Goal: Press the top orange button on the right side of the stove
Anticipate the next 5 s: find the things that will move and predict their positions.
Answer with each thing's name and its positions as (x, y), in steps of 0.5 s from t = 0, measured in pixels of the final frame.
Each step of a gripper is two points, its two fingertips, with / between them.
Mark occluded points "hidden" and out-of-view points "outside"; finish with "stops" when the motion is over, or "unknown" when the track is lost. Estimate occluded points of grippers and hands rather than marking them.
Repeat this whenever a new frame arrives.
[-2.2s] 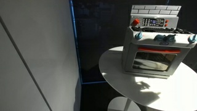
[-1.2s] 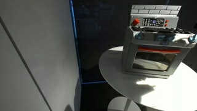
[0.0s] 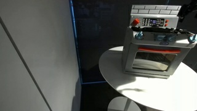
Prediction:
black robot gripper: (180, 22)/(195, 21) (181, 20)/(195, 19) (181, 17)/(196, 17) (181, 16)/(196, 16) (179, 17)/(194, 17) (176, 18)/(191, 18) (173, 20)/(189, 19) (172, 20)/(187, 20) (171, 21)/(187, 21) (171, 22)/(186, 21) (170, 22)/(185, 22)

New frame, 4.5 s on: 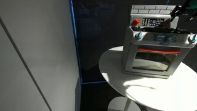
black robot gripper: (171, 22)/(186, 21) (170, 22)/(185, 22) (170, 22)/(185, 22) (169, 23)/(184, 23) (168, 23)/(183, 23) (168, 23)/(183, 23) (167, 22)/(182, 23) (167, 22)/(182, 23) (167, 22)/(181, 23) (167, 21)/(182, 22) (172, 19)/(187, 20)

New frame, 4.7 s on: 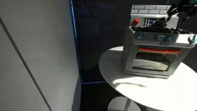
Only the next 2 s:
black robot gripper: (167, 21)/(183, 21) (175, 18)/(190, 19) outside outside outside

